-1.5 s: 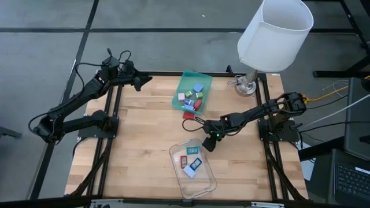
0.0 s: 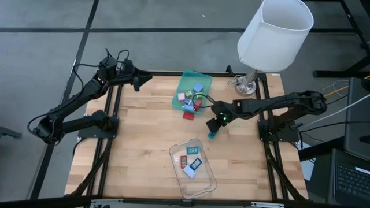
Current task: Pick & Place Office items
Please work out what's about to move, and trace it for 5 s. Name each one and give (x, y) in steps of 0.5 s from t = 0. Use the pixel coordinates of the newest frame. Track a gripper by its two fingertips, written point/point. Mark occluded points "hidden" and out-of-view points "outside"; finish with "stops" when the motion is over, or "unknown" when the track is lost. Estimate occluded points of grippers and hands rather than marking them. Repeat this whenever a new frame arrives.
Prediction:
teal domino tile: (213, 133) (213, 133) (213, 133) (213, 133) hidden (213, 133) (213, 133) (213, 133) (213, 133) (207, 121) (202, 117)
robot's right gripper: (210, 127)/(212, 126) (220, 133)/(220, 126) (214, 117)/(217, 111) (201, 125)/(208, 127) (190, 133)/(198, 135) (194, 128)/(201, 130) (206, 132)/(218, 136) (210, 129)/(220, 135) (211, 130)/(218, 135) (210, 130)/(215, 132) (195, 105)/(199, 108)

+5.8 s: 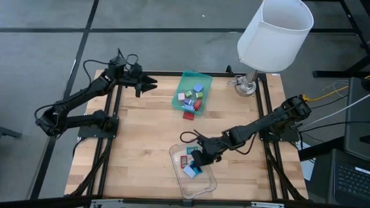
teal domino tile: (196, 169) (200, 179) stops
green plastic bin of blocks: (192, 92) (192, 92) (192, 92) (192, 92) (193, 93) (198, 93) (207, 95) (212, 96) stops
robot's left gripper: (157, 81)/(157, 86) (159, 78)/(161, 83) (161, 84)/(164, 86) (168, 97)/(170, 104) (163, 90)/(164, 93) (176, 94)/(176, 94) (196, 99)/(196, 99) (187, 98)/(187, 100) (190, 104)/(188, 113) (194, 110)/(193, 118) (190, 115)/(188, 122)
robot's right gripper: (192, 166)/(196, 166) (193, 165)/(201, 163) (199, 159)/(204, 155) (203, 154)/(207, 149) (197, 142)/(202, 139) (191, 130)/(194, 128) (191, 127)/(193, 125) (193, 119)/(195, 117) (192, 93)/(193, 90) (218, 90)/(218, 86) (225, 97)/(226, 94)

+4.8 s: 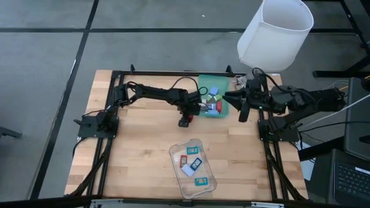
red domino tile: (188, 117) (188, 116) (190, 112) (190, 132) (192, 151) (196, 160) (199, 169) (195, 176) stops
robot's left gripper: (193, 114)/(191, 121) (188, 115)/(188, 120) (194, 108)/(194, 112) (188, 134)/(185, 139) (205, 155)/(203, 161) (206, 166)/(204, 172) (204, 164)/(202, 174) (204, 163)/(202, 174) (198, 144)/(195, 156) (166, 115)/(161, 132) (137, 108)/(132, 122)
robot's right gripper: (223, 97)/(224, 94) (230, 94)/(231, 90) (238, 92)/(239, 88) (238, 97)/(238, 93) (235, 109)/(234, 105) (233, 120)/(232, 115) (233, 122)/(232, 117) (233, 122)/(232, 117) (238, 132)/(236, 129) (248, 140)/(245, 134) (269, 137)/(265, 132)

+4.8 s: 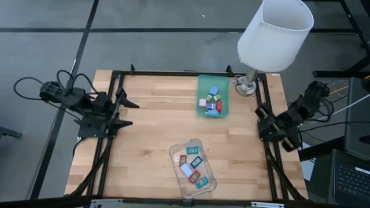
robot's left gripper: (141, 107)/(135, 122) (141, 111)/(138, 123) (147, 119)/(143, 129) (148, 123)/(147, 132) (148, 128)/(145, 138) (148, 129)/(145, 139) (147, 117)/(144, 126) (147, 110)/(146, 119) (146, 106)/(146, 114) stops
robot's right gripper: (264, 142)/(260, 136) (270, 134)/(266, 130) (251, 135)/(249, 131) (239, 138)/(238, 134) (241, 143)/(239, 139) (241, 143)/(240, 139) (240, 140)/(238, 136) (234, 120)/(233, 117) (233, 113)/(233, 110) stops

